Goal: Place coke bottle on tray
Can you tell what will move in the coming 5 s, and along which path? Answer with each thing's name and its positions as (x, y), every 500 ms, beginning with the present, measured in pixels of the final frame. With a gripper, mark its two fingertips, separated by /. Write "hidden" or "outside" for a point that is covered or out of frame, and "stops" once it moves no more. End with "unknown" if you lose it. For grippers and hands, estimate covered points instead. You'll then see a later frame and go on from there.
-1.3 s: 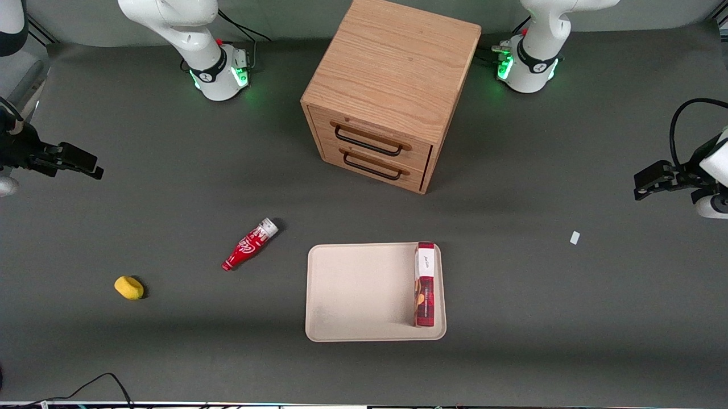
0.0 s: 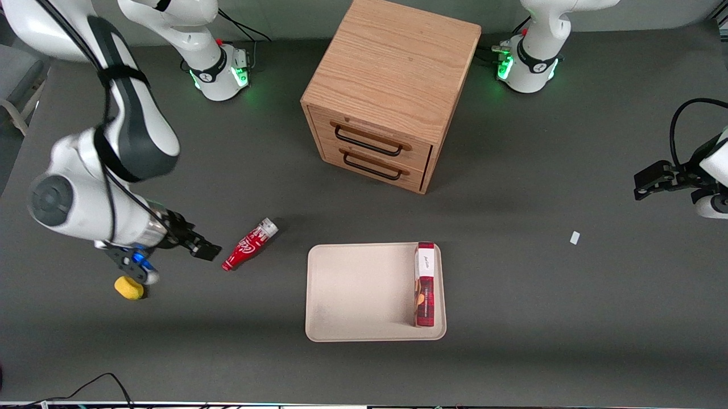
red coke bottle: (250, 243) (250, 243) (250, 243) (250, 243) (249, 248) (247, 253) (246, 259) (266, 285) (294, 302) (320, 296) (317, 295)
gripper: (195, 230)/(220, 251) (236, 232)/(257, 256) (243, 233)/(261, 256) (245, 231)/(262, 252) (251, 237)/(261, 249) (251, 237)/(261, 250) (245, 251)/(258, 263) (250, 277)/(267, 285) (289, 300)/(309, 297) (310, 292)/(328, 289) (309, 290)/(326, 289)

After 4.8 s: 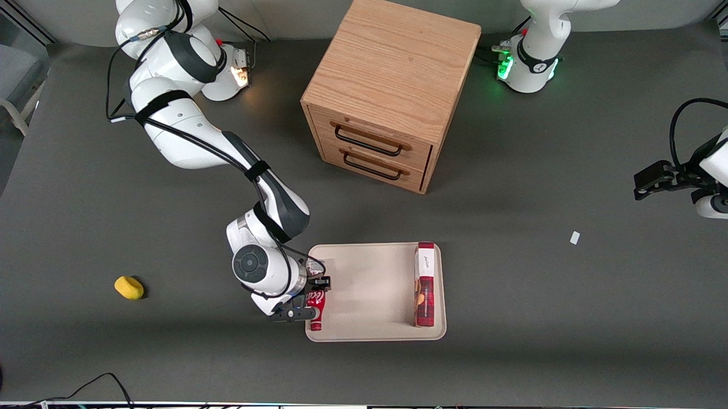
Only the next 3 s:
red coke bottle: (317, 294) (316, 295) (319, 295) (320, 294) (325, 294) (332, 294) (338, 294)
gripper: (309, 290)/(326, 289) (307, 291)/(326, 290) (298, 293)/(328, 292) (269, 304)/(302, 305) (190, 289)/(228, 289) (106, 209)/(145, 212) (80, 148)/(121, 152)

